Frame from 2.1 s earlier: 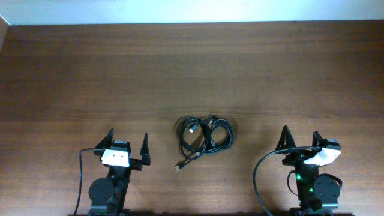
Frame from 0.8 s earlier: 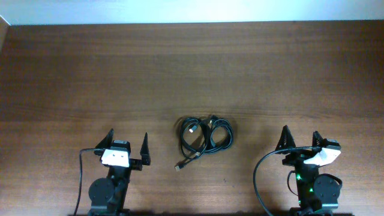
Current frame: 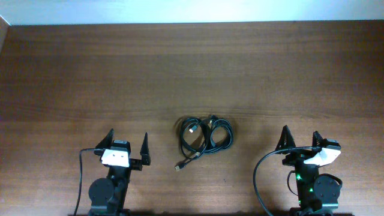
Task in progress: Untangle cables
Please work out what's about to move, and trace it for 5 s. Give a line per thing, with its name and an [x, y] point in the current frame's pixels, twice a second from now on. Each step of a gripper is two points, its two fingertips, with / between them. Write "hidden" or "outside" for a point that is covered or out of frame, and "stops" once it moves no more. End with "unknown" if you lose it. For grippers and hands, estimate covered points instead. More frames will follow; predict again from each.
robot's left gripper: [114, 129]/[146, 133] [114, 129]/[146, 133] [114, 129]/[146, 133] [114, 129]/[146, 133] [114, 129]/[146, 133] [121, 132]/[152, 138] [127, 126]/[156, 131] [146, 130]/[174, 139] [158, 131]/[184, 139] [161, 140]/[189, 139] [162, 140]/[190, 142]

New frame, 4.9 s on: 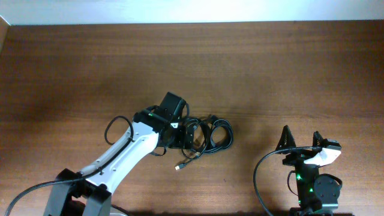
black cable, large coil: [193, 140] [193, 140] [193, 140] [193, 140] [193, 140] [194, 142] [194, 145] [193, 128] [194, 118] [198, 118] [211, 118]
black cable, small coil: [218, 135] [218, 135] [218, 135] [218, 135] [218, 135] [218, 138] [216, 151] [208, 136] [207, 127] [211, 127] [227, 130]
robot's left gripper: [162, 141]/[190, 142] [161, 141]/[189, 142] [170, 138]/[197, 140] [168, 139]/[195, 142] [172, 141]/[191, 142] [178, 141]/[186, 141] [182, 140]/[182, 140] [182, 122]/[182, 122] [178, 109]/[178, 109] [187, 108]/[187, 108] [200, 107]/[200, 107]
robot's right gripper: [286, 127]/[314, 132] [286, 127]/[314, 132] [286, 127]/[314, 132] [286, 127]/[314, 132] [286, 127]/[314, 132] [286, 127]/[314, 132] [286, 127]/[314, 132] [286, 127]/[314, 132] [286, 127]/[314, 132] [281, 126]/[309, 127] [284, 147]/[313, 147]

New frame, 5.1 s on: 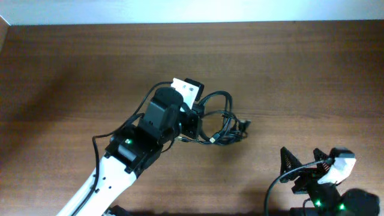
black cable, large coil: [214, 118] [227, 121] [236, 120] [241, 122] [241, 121] [235, 114] [229, 112] [228, 111] [227, 109] [223, 103] [219, 99]
black cable, small coil: [230, 130] [242, 137] [250, 138] [255, 141] [253, 142] [246, 142] [240, 141] [238, 141] [239, 139] [239, 133] [237, 127]
robot's left gripper: [203, 108]/[203, 108] [217, 110]/[217, 110] [223, 107]/[223, 107] [232, 115]/[232, 115] [233, 115]/[233, 115] [225, 106]/[225, 106] [216, 102]/[216, 102] [214, 102]/[214, 102] [214, 101]/[214, 101] [213, 97]/[213, 97] [205, 89]/[205, 89]
robot's right gripper: [283, 149]/[313, 149] [262, 142]/[286, 141] [259, 146]/[282, 141] [268, 141]/[297, 140] [270, 137]/[300, 140] [271, 140]/[301, 144] [268, 139]/[296, 144] [264, 141]/[291, 141] [257, 142]/[281, 137] [256, 144]/[278, 137] [253, 145]/[273, 135]

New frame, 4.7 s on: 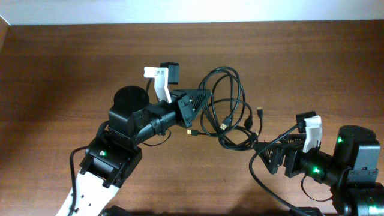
black cable, large coil: [220, 100] [218, 98] [233, 103] [253, 109] [254, 110] [255, 112] [254, 113] [253, 115] stops
black cable, small coil: [238, 129] [237, 125] [247, 131] [265, 138] [265, 140] [265, 141] [264, 143] [263, 145] stops
robot's left gripper: [208, 91]/[208, 91] [209, 90]/[209, 90] [223, 96]/[223, 96] [243, 102]/[243, 102] [245, 104]/[245, 104] [246, 105]/[246, 105] [244, 108]/[244, 108] [244, 110]/[244, 110] [246, 110]/[246, 110] stops
robot's right gripper: [255, 144]/[278, 137] [251, 143]/[270, 133] [251, 139]/[267, 130] [253, 136]/[270, 129] [257, 132]/[273, 128] [262, 130]/[271, 128] [266, 128]/[268, 127] [261, 126]/[273, 123] [264, 125]/[273, 123] [265, 125]/[272, 123] [265, 120]/[265, 120]

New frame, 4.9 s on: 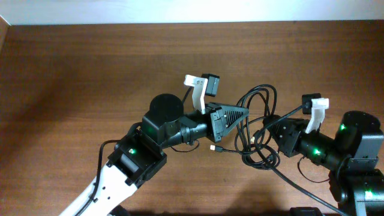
black cable, large coil: [253, 116] [249, 118] [246, 119] [244, 118] [240, 124] [237, 113] [240, 101] [247, 99] [248, 101] [244, 106] [235, 112]
black cable, small coil: [262, 146] [258, 147] [254, 147] [250, 145] [243, 154] [242, 142] [249, 131] [257, 134] [256, 136] [253, 139] [245, 140]
robot's left gripper: [247, 111]/[247, 111] [243, 114]/[243, 114] [239, 116]/[239, 116] [232, 114]/[232, 114] [233, 120]/[233, 120] [236, 112]/[236, 112] [231, 93]/[231, 93] [236, 95]/[236, 95] [238, 96]/[238, 96] [234, 100]/[234, 100] [220, 105]/[220, 105]
robot's right gripper: [265, 120]/[267, 120] [264, 120]/[264, 120] [261, 119]/[261, 119] [261, 119]/[261, 119] [265, 111]/[283, 109] [260, 124]/[284, 125] [258, 127]/[277, 128] [260, 119]/[271, 125] [257, 116]/[261, 118] [257, 118]/[257, 118] [256, 118]/[256, 118]

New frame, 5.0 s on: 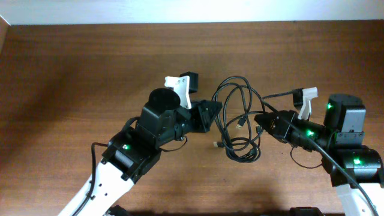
black cable, large coil: [235, 112] [231, 115] [229, 117] [228, 118] [224, 120] [216, 124] [212, 126] [223, 114] [230, 96] [237, 91] [248, 95]
black cable, small coil: [245, 140] [241, 141] [239, 142] [238, 142] [232, 143] [219, 146] [212, 148] [228, 137] [243, 121] [252, 120] [261, 126]
robot's left gripper: [220, 105]/[220, 105] [213, 113]/[213, 113] [211, 115]/[211, 115] [209, 119]/[209, 119] [203, 118]/[203, 118] [197, 115]/[197, 115] [204, 119]/[204, 119] [212, 107]/[212, 107] [219, 91]/[219, 91] [224, 84]/[224, 84] [237, 91]/[237, 91]
robot's right gripper: [256, 118]/[256, 118] [257, 115]/[257, 115] [257, 113]/[257, 113] [260, 111]/[260, 111] [260, 117]/[260, 117] [258, 120]/[258, 120] [251, 116]/[271, 121] [251, 120]/[270, 124] [252, 126]/[268, 127] [253, 123]/[268, 122] [253, 120]/[264, 121]

